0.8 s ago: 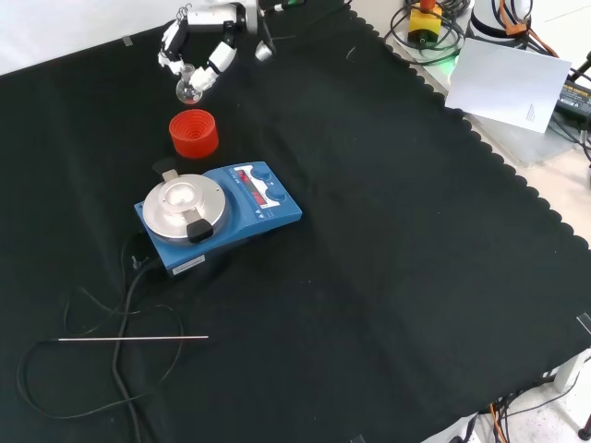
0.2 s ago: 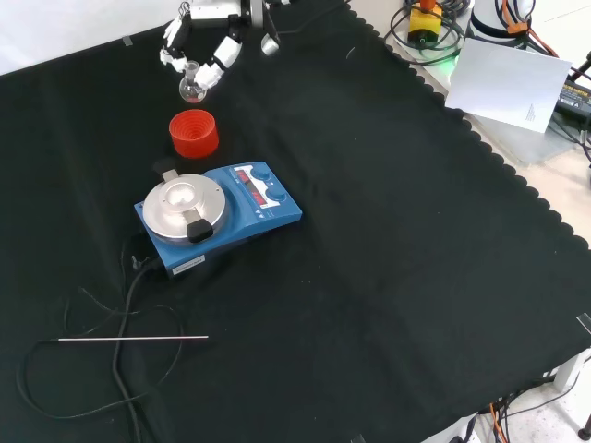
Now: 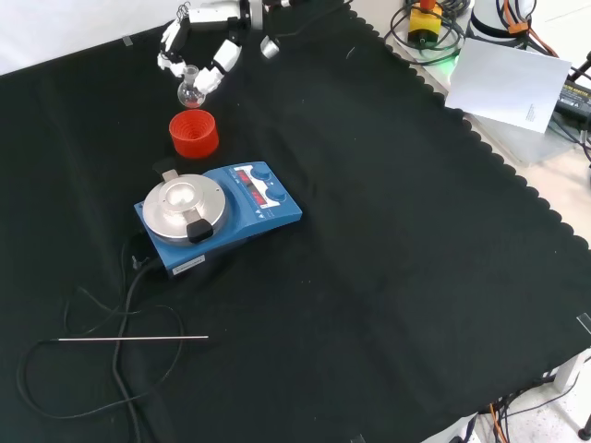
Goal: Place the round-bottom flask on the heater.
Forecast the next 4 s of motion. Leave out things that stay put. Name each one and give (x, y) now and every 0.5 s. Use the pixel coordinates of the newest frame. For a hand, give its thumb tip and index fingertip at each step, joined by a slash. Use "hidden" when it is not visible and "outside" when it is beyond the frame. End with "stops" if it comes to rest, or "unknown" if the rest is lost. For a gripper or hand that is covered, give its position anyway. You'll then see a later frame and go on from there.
round-bottom glass flask: (191, 90) (183, 108) (172, 133) (172, 162) (176, 177) (178, 183) stops
white robot hand: (199, 86)/(183, 71) (191, 104)/(173, 90) (182, 129)/(161, 115) (183, 156)/(161, 145) (188, 171)/(165, 161) (189, 176)/(165, 168) stops

